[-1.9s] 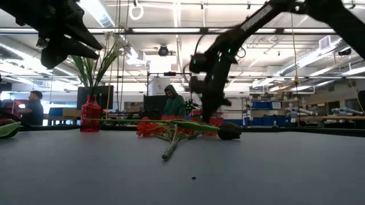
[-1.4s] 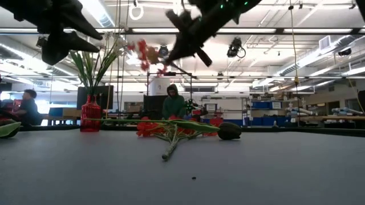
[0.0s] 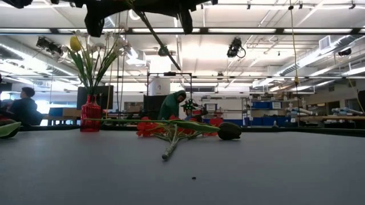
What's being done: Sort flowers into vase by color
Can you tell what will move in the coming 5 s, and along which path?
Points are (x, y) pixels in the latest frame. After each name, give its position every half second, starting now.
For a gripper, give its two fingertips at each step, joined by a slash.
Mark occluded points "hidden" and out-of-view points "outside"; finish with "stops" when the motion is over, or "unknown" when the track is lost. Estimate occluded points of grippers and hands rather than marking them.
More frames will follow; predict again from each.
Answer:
pink and red blossom sprig: (141, 16) (86, 22) (52, 26) hidden hidden hidden hidden hidden hidden hidden hidden
robot's left gripper: (134, 4)/outside outside outside outside outside outside outside outside outside outside outside
robot's right gripper: (137, 6)/(137, 6) (137, 6)/(142, 17) (141, 18)/(147, 29) (143, 24)/(150, 35) (147, 33)/(154, 43) (147, 34)/(153, 44) (147, 35)/(154, 46) (147, 36)/(154, 47) (148, 38)/(155, 48) (150, 40)/(161, 56) (175, 79)/(189, 89)

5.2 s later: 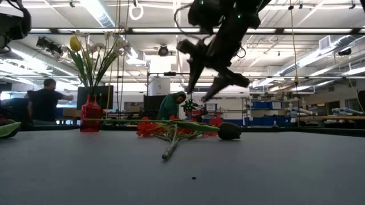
dark tulip with green stem: (182, 126) (182, 126) (182, 126) (182, 126) (182, 126) (182, 126) (182, 126) (182, 121) (174, 61) (165, 42) (155, 22)
robot's left gripper: outside outside (99, 47)/(98, 36) (133, 70)/(134, 62) (162, 94)/(163, 92) (162, 118)/(160, 118) (155, 130)/(153, 130) (156, 125)/(156, 125) (158, 69)/(158, 69) (160, 15)/(160, 15) (159, 9)/(159, 8)
robot's right gripper: (188, 93)/(203, 101) (189, 104)/(203, 111) (185, 98)/(201, 106) (208, 73)/(219, 81) (236, 69)/(243, 76) (241, 73)/(247, 80) (243, 74)/(251, 81) (245, 72)/(256, 79) (194, 32)/(205, 46) outside/(177, 12) outside/(171, 3)

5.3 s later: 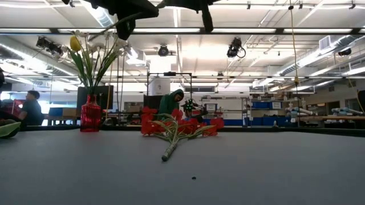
dark tulip with green stem: (149, 11) (166, 10) (176, 13) (179, 15) (179, 14) (175, 13) (172, 13) hidden hidden hidden hidden
robot's left gripper: (157, 13)/(157, 10) (156, 13)/(155, 1) (175, 7)/outside (179, 11)/(178, 3) (179, 20)/(178, 9) (180, 11)/(179, 8) outside outside outside outside outside
robot's right gripper: (167, 4)/(167, 4) (174, 4)/(174, 4) (179, 2)/(179, 2) (181, 8)/(181, 8) (181, 8)/(181, 8) (179, 5)/(179, 5) (185, 12)/(190, 21) (186, 10)/(193, 21) (190, 4)/(199, 17) (198, 4)/(208, 17) (199, 6)/(209, 19)

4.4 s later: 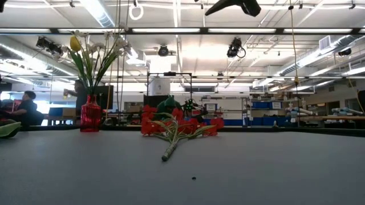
robot's left gripper: outside outside outside outside outside outside outside outside (84, 24)/(80, 3) (98, 58)/(100, 42) (102, 66)/(107, 53)
robot's right gripper: (196, 3)/(205, 16) (199, 5)/(210, 18) (199, 6)/(209, 19) (199, 5)/(209, 18) (198, 5)/(209, 19) (199, 4)/(210, 19) (181, 31)/(195, 46) (169, 90)/(187, 102) (160, 116)/(190, 131) (167, 137)/(190, 146) (172, 138)/(184, 142)

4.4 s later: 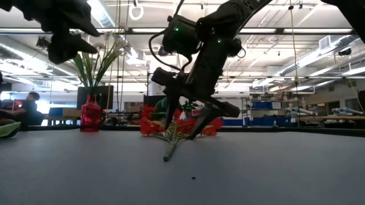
red flower bunch: (177, 129) (174, 128) (171, 127) (167, 126) (180, 127) (193, 127) (202, 128) (192, 115) (176, 83) (176, 50) (176, 18)
robot's left gripper: (96, 52)/(98, 36) (103, 66)/(107, 53) (101, 67)/(105, 54) (101, 67)/(105, 54) (96, 72)/(100, 60) (96, 72)/(99, 60) (96, 72)/(100, 59) (97, 71)/(100, 58) (117, 39)/(117, 23) (143, 2)/outside outside
robot's right gripper: (167, 136)/(191, 147) (170, 137)/(185, 143) (179, 140)/(180, 141) (179, 141)/(180, 141) (198, 135)/(198, 135) (209, 127)/(219, 128) (205, 144)/(220, 142) (213, 141)/(214, 141) (177, 57)/(178, 58) outside outside

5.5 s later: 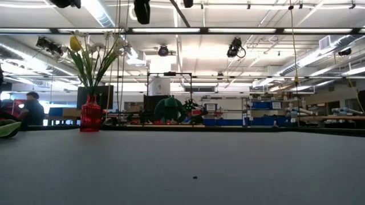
red flower bunch: (176, 5) (151, 9) hidden hidden hidden hidden hidden hidden hidden hidden hidden

